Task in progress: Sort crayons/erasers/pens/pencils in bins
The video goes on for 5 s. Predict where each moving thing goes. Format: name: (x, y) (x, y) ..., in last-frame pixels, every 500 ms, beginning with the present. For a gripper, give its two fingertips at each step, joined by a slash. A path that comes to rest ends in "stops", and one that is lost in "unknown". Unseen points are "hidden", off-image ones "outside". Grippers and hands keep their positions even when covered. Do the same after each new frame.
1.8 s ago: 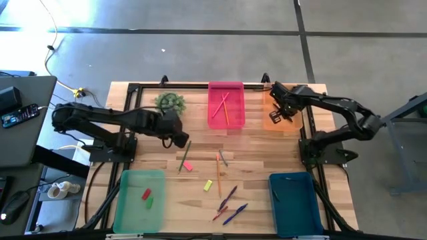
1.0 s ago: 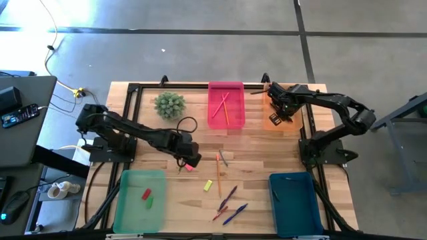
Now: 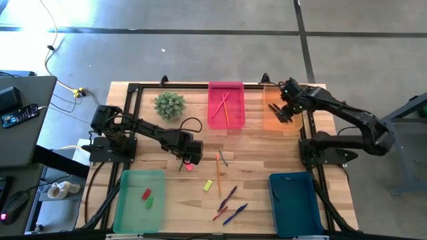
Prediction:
green pencil: (185, 156) (184, 155) (191, 141) (211, 112) (213, 91) (219, 94) (217, 105) (213, 109) stops
robot's left gripper: (183, 154)/(186, 155) (184, 154)/(184, 154) (194, 139)/(194, 139) (212, 110)/(212, 110) (212, 91)/(212, 91) (219, 95)/(219, 95) (216, 106)/(217, 106) (216, 106)/(219, 108) (202, 114)/(204, 116) (185, 133)/(187, 136) (169, 132)/(170, 135)
robot's right gripper: (286, 111)/(289, 109) (283, 110)/(286, 107) (272, 113)/(275, 110) (261, 111)/(263, 108) (252, 116)/(255, 113) (248, 119)/(251, 116) (247, 121)/(250, 118) (246, 129)/(248, 125) (243, 128)/(245, 124) (240, 134)/(243, 130) (231, 147)/(235, 143)

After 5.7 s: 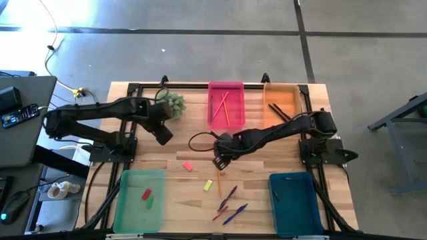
robot's left gripper: (161, 130)/(164, 133) (160, 130)/(163, 133) (160, 129)/(163, 132) (160, 129)/(163, 132) (160, 129)/(163, 132) (160, 129)/(163, 132) (162, 129)/(165, 132) (168, 127)/(173, 133) (173, 130)/(176, 135) (183, 143)/(184, 150) (186, 156)/(184, 163)
robot's right gripper: (222, 159)/(227, 155) (223, 161)/(227, 158) (222, 162)/(227, 159) (227, 159)/(232, 157) (233, 158)/(236, 156) (235, 157)/(235, 157) (240, 156)/(240, 156) (260, 143)/(260, 143) (274, 151)/(274, 151) (285, 176)/(285, 176) (290, 201)/(290, 201)

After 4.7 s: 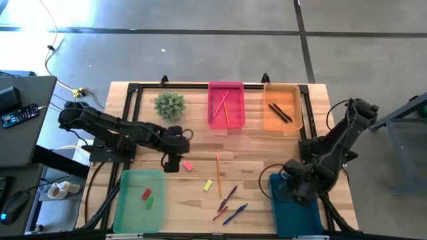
gray crayon: hidden (283, 199) (282, 202) (281, 206) stops
pink eraser: (187, 165) (187, 165) hidden hidden hidden hidden hidden hidden (143, 181) (143, 184) (143, 187)
robot's left gripper: (184, 149)/(184, 156) (188, 158)/(185, 165) (190, 163)/(186, 169) (190, 164)/(186, 169) (188, 165)/(187, 167) (188, 166)/(187, 168) (174, 167)/(173, 169) (150, 171)/(151, 173) (142, 181)/(143, 183) (141, 185)/(142, 186) (138, 185)/(141, 191)
robot's right gripper: (288, 184)/(288, 184) (290, 209)/(291, 209) (287, 212)/(290, 211) (285, 212)/(291, 210) (283, 209)/(289, 207) (266, 197)/(271, 194) (245, 178)/(249, 174) (220, 158)/(223, 154) (213, 148)/(217, 144) (213, 148)/(217, 144) (212, 154)/(216, 152)

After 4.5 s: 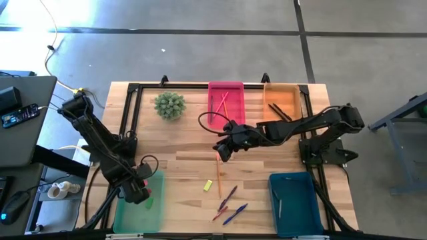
orange pencil: (219, 176) (219, 176) (219, 176) (219, 176) (219, 176) (219, 176) (219, 176) (221, 176) (224, 176) (223, 163) (219, 140)
robot's left gripper: (141, 185)/(142, 186) (138, 185)/(141, 191) (141, 186)/(143, 194) (146, 183)/(147, 189) (146, 183)/(147, 189) (146, 183)/(147, 189) (147, 182)/(148, 188) (147, 182)/(148, 188) (149, 180)/(150, 187) (150, 179)/(151, 186) (153, 175)/(154, 182)
robot's right gripper: (213, 148)/(217, 144) (212, 154)/(216, 152) (210, 151)/(214, 148) (222, 144)/(227, 141) (225, 151)/(230, 148) (214, 157)/(220, 155) (214, 158)/(220, 157) (219, 157)/(222, 156) (222, 157)/(222, 156) (219, 149)/(219, 149) (211, 120)/(211, 120)

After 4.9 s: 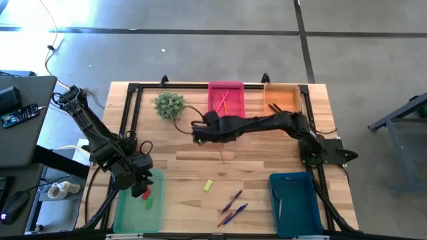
orange pencil: (219, 145) (222, 120) (225, 95) (224, 106) (224, 109) stops
robot's left gripper: (152, 177)/(153, 184) (160, 165)/(162, 172) (170, 149)/(173, 154) (176, 135)/(180, 140) (176, 132)/(181, 136) (176, 137)/(180, 141) (175, 138)/(179, 143) (173, 140)/(177, 145) (173, 144)/(176, 149) stops
robot's right gripper: (212, 128)/(213, 127) (212, 90)/(213, 90) (216, 80)/(216, 80) (214, 92)/(214, 92) (215, 97)/(219, 95) (214, 104)/(217, 100) (213, 123)/(216, 117) (212, 145)/(215, 139) (221, 152)/(223, 146) (234, 165)/(235, 159) (244, 185)/(242, 178)

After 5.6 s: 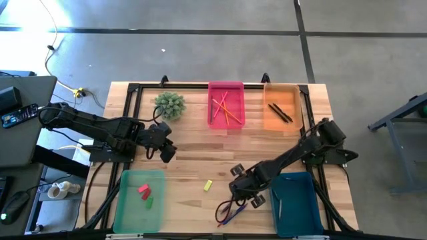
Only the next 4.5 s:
purple pen: (232, 202) (232, 202) (230, 196) (228, 190) (226, 175) (246, 127) (274, 98) (278, 107) stops
robot's left gripper: (173, 144)/(177, 148) (173, 143)/(177, 148) (173, 143)/(177, 148) (173, 144)/(177, 148) (173, 144)/(177, 148) (183, 142)/(186, 147) (188, 137)/(190, 142) (190, 131)/(193, 137) (191, 142)/(196, 147) (193, 162)/(198, 166)
robot's right gripper: (243, 194)/(239, 188) (240, 198)/(237, 192) (239, 196)/(238, 192) (239, 193)/(239, 193) (234, 178)/(234, 178) (250, 133)/(250, 133) (277, 102)/(277, 102) (287, 106)/(288, 106) (281, 112)/(281, 112) (282, 111)/(282, 110)

